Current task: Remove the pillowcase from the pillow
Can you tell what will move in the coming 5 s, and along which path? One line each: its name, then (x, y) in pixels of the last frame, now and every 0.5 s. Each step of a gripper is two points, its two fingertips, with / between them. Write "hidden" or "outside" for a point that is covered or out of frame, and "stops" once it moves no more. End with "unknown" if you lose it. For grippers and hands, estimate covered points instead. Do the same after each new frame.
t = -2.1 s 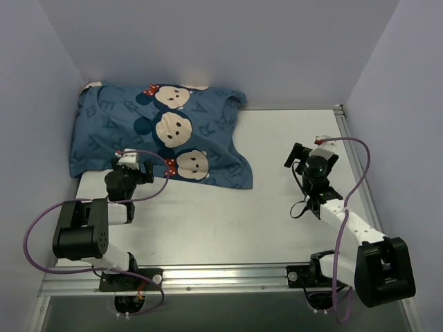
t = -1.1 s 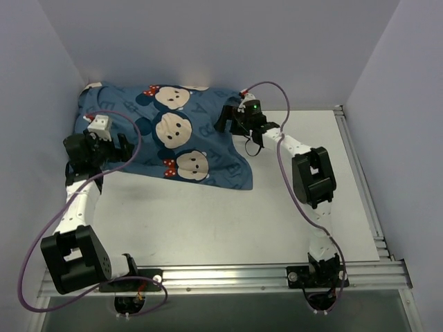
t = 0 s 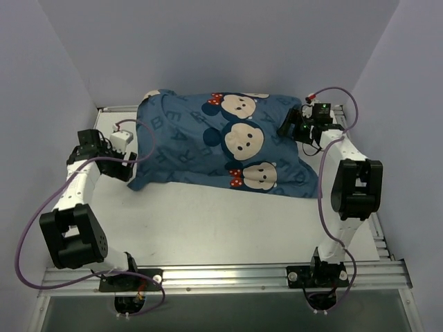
blue cartoon pillowcase: (223, 142) (223, 142) (222, 141) (219, 137) (208, 138) (174, 164) (186, 124) (175, 112) (173, 112) (179, 116) (200, 129)
robot's left gripper: (113, 167)/(133, 175) (139, 174)/(155, 186) (149, 173)/(149, 173) (145, 160)/(145, 160) (129, 135)/(129, 135) (130, 137)/(131, 137) (163, 77)/(163, 77) (154, 67)/(154, 67) (152, 66)/(152, 66) (153, 68)/(153, 68) (154, 78)/(154, 78)
robot's right gripper: (277, 132)/(292, 137) (300, 157)/(319, 167) (290, 163)/(306, 176) (289, 171)/(289, 171) (317, 108)/(317, 108) (348, 84)/(348, 84) (248, 117)/(250, 117) (240, 101)/(261, 94) (205, 128)/(225, 105) (207, 107)/(208, 106) (235, 96)/(236, 96)

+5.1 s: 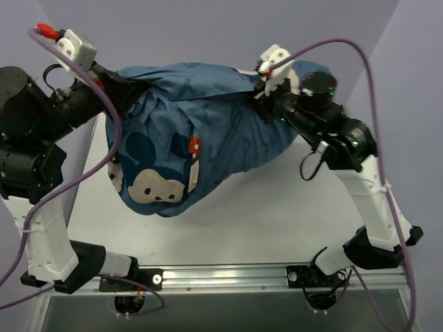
blue cartoon pillowcase: (204, 131) (230, 157) (216, 181) (212, 186) (207, 175) (204, 164) (204, 162) (203, 162) (201, 162) (200, 161) (197, 160)
robot's left gripper: (149, 80)/(149, 81) (166, 119)/(167, 119) (142, 172)/(142, 172) (135, 181)/(135, 181) (131, 182)/(149, 192) (156, 180)/(166, 202) (182, 149)/(191, 164) (197, 158)/(200, 164) (212, 162)/(217, 181) (207, 160)/(207, 160) (203, 157)/(203, 157)
robot's right gripper: (248, 93)/(248, 93) (237, 92)/(242, 89) (233, 128)/(250, 124) (259, 147)/(279, 146) (234, 144)/(251, 145) (234, 113)/(252, 114) (224, 171)/(241, 168) (225, 190)/(225, 190) (229, 207)/(229, 207) (243, 235)/(243, 235) (221, 184)/(237, 181)

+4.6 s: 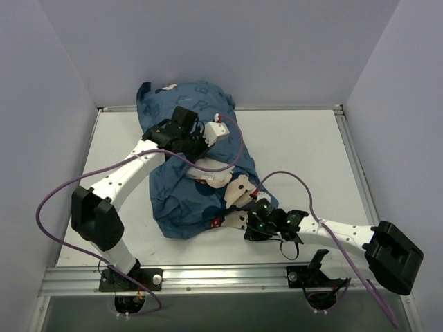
blue cartoon pillowcase: (199, 160) (197, 160) (195, 160) (195, 160) (195, 160) (196, 161) (196, 162) (196, 161) (196, 159) (193, 161) (181, 164)
white pillow: (199, 158) (197, 157) (196, 157) (196, 157) (196, 157) (197, 158) (197, 159) (197, 158) (197, 156) (193, 152) (180, 149)
robot's left gripper: (204, 157)/(204, 157) (203, 157)/(203, 157) (200, 157)/(200, 157) (198, 149)/(198, 149) (178, 135)/(178, 135) (202, 142)/(210, 163) (228, 178)/(228, 195) (223, 173)/(224, 194) (225, 175)/(225, 192) (211, 171)/(211, 171) (198, 164)/(198, 165)
robot's right gripper: (245, 237)/(245, 237) (216, 176)/(234, 172) (205, 179)/(219, 175) (221, 203)/(221, 203) (230, 214)/(230, 214) (230, 218)/(230, 218) (234, 214)/(234, 214) (238, 211)/(238, 211) (240, 210)/(240, 210) (250, 197)/(250, 197) (262, 184)/(262, 184)

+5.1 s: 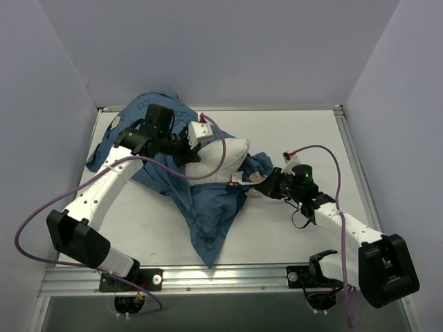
blue cartoon pillowcase: (176, 165) (172, 165) (169, 159) (167, 160) (156, 150) (154, 146) (156, 142) (160, 144) (150, 160) (138, 176) (136, 181)
white pillow: (176, 149) (173, 147) (172, 145) (171, 147) (162, 140) (160, 137) (163, 130) (162, 131) (155, 151) (147, 171) (145, 177)
robot's left gripper: (199, 159)/(200, 159) (206, 136)/(207, 137) (209, 136)/(209, 136) (209, 134)/(210, 134) (192, 108)/(192, 109) (193, 106)/(194, 106) (186, 89)/(187, 89) (166, 77)/(166, 77) (192, 132)/(192, 132) (219, 131)/(228, 153) (217, 155)/(224, 175)
robot's right gripper: (257, 186)/(257, 186) (236, 162)/(257, 155) (204, 180)/(209, 178) (212, 184)/(212, 183) (216, 216)/(216, 216) (203, 192)/(223, 189) (201, 185)/(201, 185) (229, 184)/(229, 184) (229, 211)/(229, 211) (227, 216)/(227, 216) (227, 215)/(227, 215)

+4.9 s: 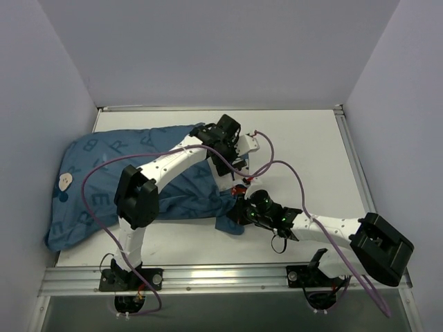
blue cartoon pillowcase: (135, 181) (140, 183) (142, 186) (139, 186) (135, 187) (134, 188) (134, 188) (134, 189) (134, 193) stops
white pillow: (145, 177) (145, 179) (144, 178) (141, 174) (139, 177) (140, 180) (140, 180) (140, 180) (139, 185) stops
robot's left gripper: (219, 153)/(227, 173) (218, 166)/(218, 166) (195, 131)/(195, 131) (173, 116)/(173, 116) (185, 111)/(185, 111) (202, 122)/(202, 123) (202, 124)/(202, 124) (203, 124)/(203, 124) (199, 123)/(213, 138) (184, 140)/(199, 159) (187, 150)/(199, 161)
robot's right gripper: (227, 215)/(227, 215) (231, 214)/(231, 214) (241, 200)/(241, 200) (239, 192)/(239, 192) (232, 197)/(248, 196) (215, 143)/(235, 137) (196, 148)/(213, 143) (190, 148)/(204, 145) (195, 156)/(195, 156) (202, 167)/(202, 167) (201, 167)/(202, 167)

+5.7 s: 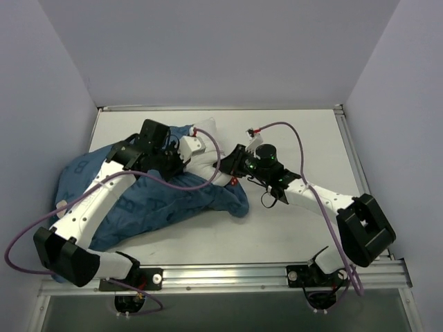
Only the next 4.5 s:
blue cartoon pillowcase: (140, 192) (141, 191) (141, 189) (142, 187) (142, 184) (138, 180) (146, 182) stops
white pillow: (145, 185) (149, 184) (153, 182) (157, 180) (163, 178) (169, 179) (178, 185) (180, 191) (179, 195) (179, 196)
robot's left gripper: (182, 174)/(182, 174) (162, 191)/(163, 192) (190, 161)/(190, 189) (217, 205)/(203, 224) (192, 205)/(192, 205) (150, 214)/(150, 214) (170, 191)/(157, 213) (214, 157)/(221, 180) (229, 146)/(240, 164) (220, 161)/(222, 163)
robot's right gripper: (215, 164)/(216, 165) (231, 176)/(232, 176) (223, 161)/(224, 161) (223, 159)/(224, 160) (231, 158)/(232, 158) (250, 187)/(251, 187) (249, 207)/(250, 207) (238, 233)/(239, 233) (233, 242)/(233, 242) (234, 242)/(235, 242)

